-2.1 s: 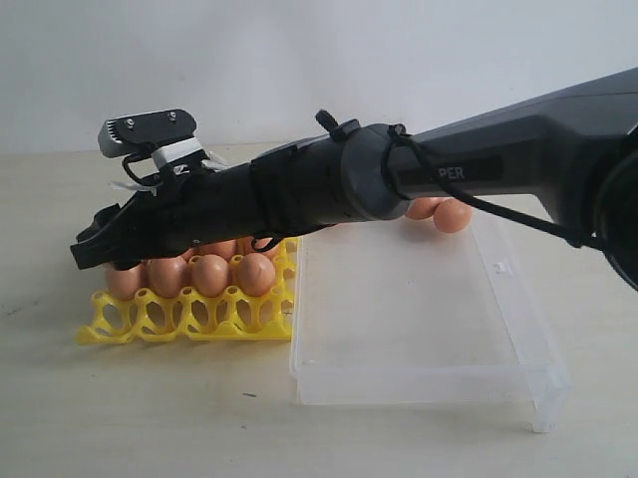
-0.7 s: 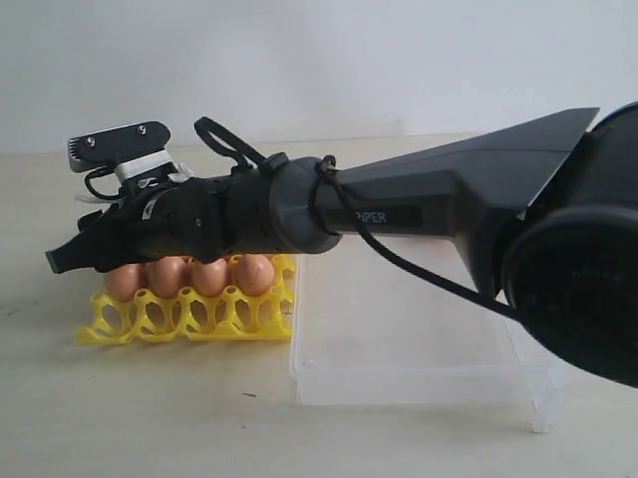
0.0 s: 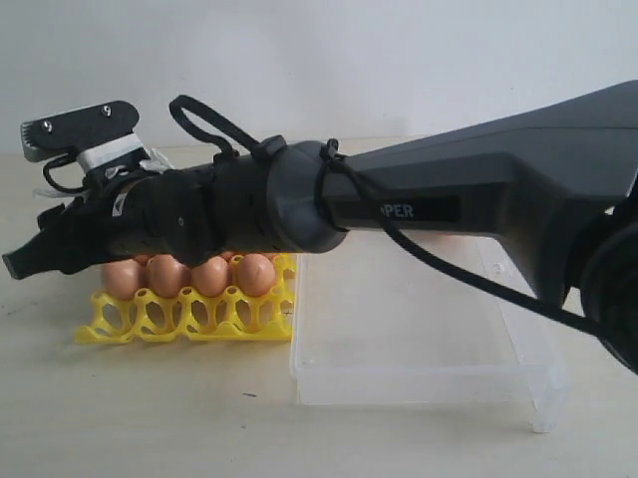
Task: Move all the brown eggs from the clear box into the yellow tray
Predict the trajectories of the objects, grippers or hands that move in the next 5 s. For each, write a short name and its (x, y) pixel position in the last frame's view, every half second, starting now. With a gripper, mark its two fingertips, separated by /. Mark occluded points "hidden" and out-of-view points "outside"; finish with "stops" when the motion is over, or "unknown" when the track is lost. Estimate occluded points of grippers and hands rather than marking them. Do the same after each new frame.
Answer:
robot's right gripper: (49, 242)/(102, 220) (57, 270)/(110, 247) (43, 285)/(98, 260) (73, 313)/(124, 288) (71, 311)/(122, 286) (67, 308)/(118, 283) (64, 302)/(116, 278) (63, 300)/(117, 275) (36, 248)/(93, 227) (137, 165)/(137, 165) (354, 127)/(395, 123)

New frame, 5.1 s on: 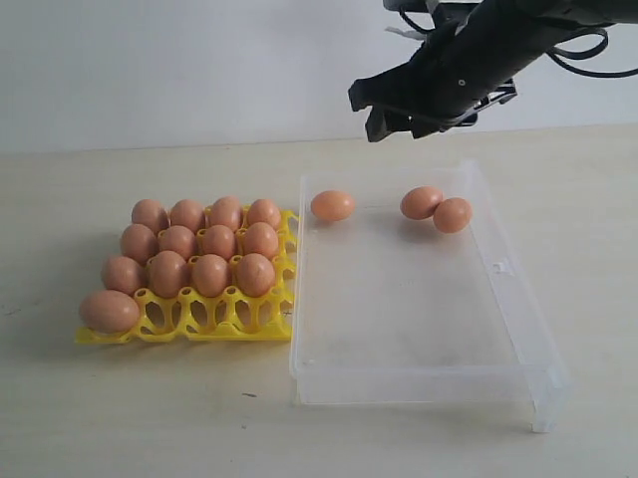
brown egg: (332, 206) (332, 206) (331, 206) (331, 206) (326, 209) (322, 211) (317, 196) (282, 146) (225, 173) (197, 186) (189, 192)
robot's right gripper: (365, 133)/(410, 130) (339, 176)/(380, 183) (320, 184)/(357, 198) (319, 193)/(355, 208) (313, 185)/(346, 203) (308, 202)/(337, 219) (301, 176)/(333, 185) (250, 146)/(289, 146) (162, 210)/(203, 186) (201, 191)/(244, 173) (165, 173)/(211, 155)

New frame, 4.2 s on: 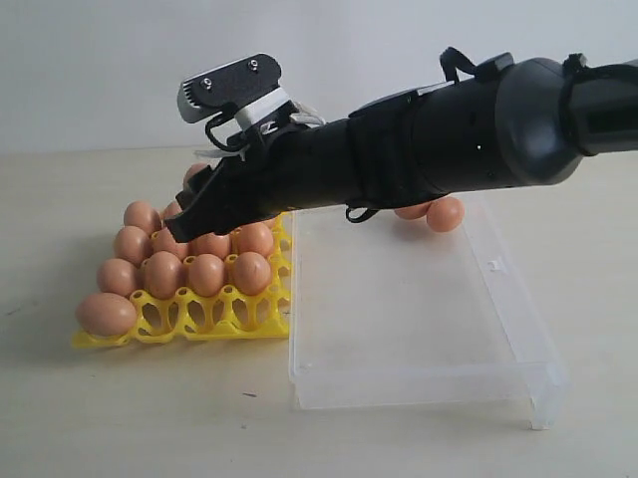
brown egg: (202, 183) (194, 189) (186, 194) (172, 202) hidden hidden hidden hidden hidden hidden (155, 313)
robot's right gripper: (181, 203)/(221, 180) (185, 171)/(231, 156) (164, 177)/(210, 160) (152, 212)/(195, 198) (139, 266)/(179, 237) (127, 287)/(166, 252) (124, 295)/(161, 258) (129, 306)/(165, 269) (118, 301)/(163, 256) (141, 199)/(157, 188) (368, 180)/(403, 169)

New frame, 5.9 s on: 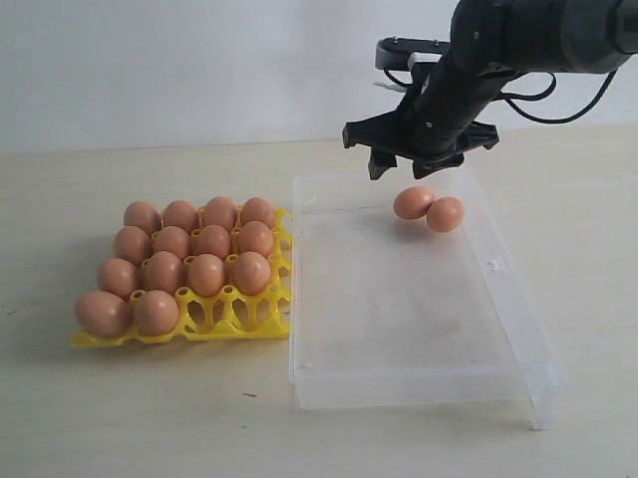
brown egg: (445, 214) (445, 214) (451, 216) (450, 213) (435, 208) (414, 211) (407, 220) (387, 238) (342, 259) (321, 268) (326, 269)
brown egg: (414, 202) (414, 202) (413, 202) (404, 201) (390, 198) (388, 196) (389, 196) (388, 197) hidden hidden (386, 196)
clear plastic box: (410, 291) (410, 291) (410, 291) (410, 286) (408, 280) (408, 278) stops
robot's right gripper: (371, 172)/(415, 172) (407, 169)/(450, 175) (396, 187)/(436, 196) (386, 196)/(424, 207) (391, 200)/(400, 202) (383, 153)/(402, 154) (386, 208)/(427, 209) (387, 207)/(427, 205) (331, 236)/(371, 230) (300, 249)/(341, 244) (297, 251)/(338, 249)

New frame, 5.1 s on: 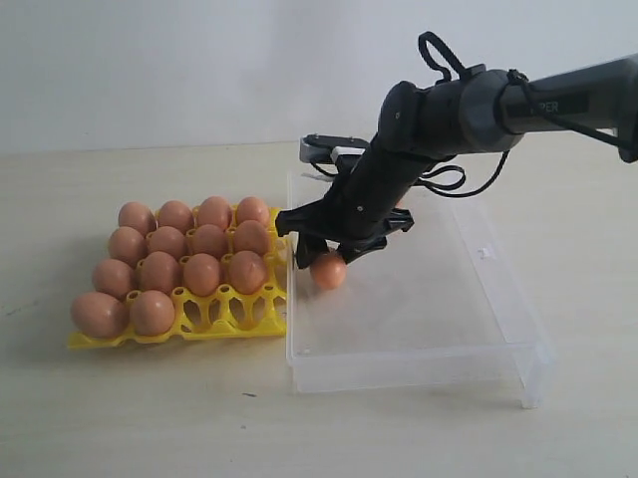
brown egg: (327, 269) (326, 268) (325, 233) (292, 218) (289, 205) hidden hidden hidden hidden hidden hidden
robot's right gripper: (298, 260)/(338, 258) (298, 260)/(331, 259) (293, 225)/(327, 225) (223, 199)/(261, 182) (255, 192)/(293, 172) (219, 160)/(262, 141) (163, 220)/(206, 196) (143, 261)/(182, 232) (146, 273)/(184, 242) (146, 271)/(182, 239) (138, 276)/(174, 243)

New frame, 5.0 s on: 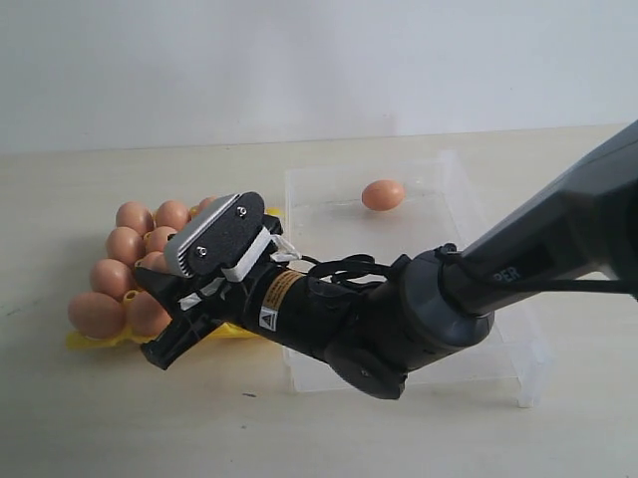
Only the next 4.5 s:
brown egg: (383, 195) (383, 195) hidden hidden hidden (383, 195) (383, 195) (384, 196) (387, 196) (381, 179)
robot's right gripper: (138, 276)/(174, 243) (133, 282)/(179, 240) (134, 243)/(171, 213) (315, 146)/(318, 145) (379, 164)/(425, 170) (370, 176)/(411, 187) (374, 179)/(412, 194) (371, 168)/(408, 186) (372, 188)/(405, 204) (369, 154)/(407, 163)

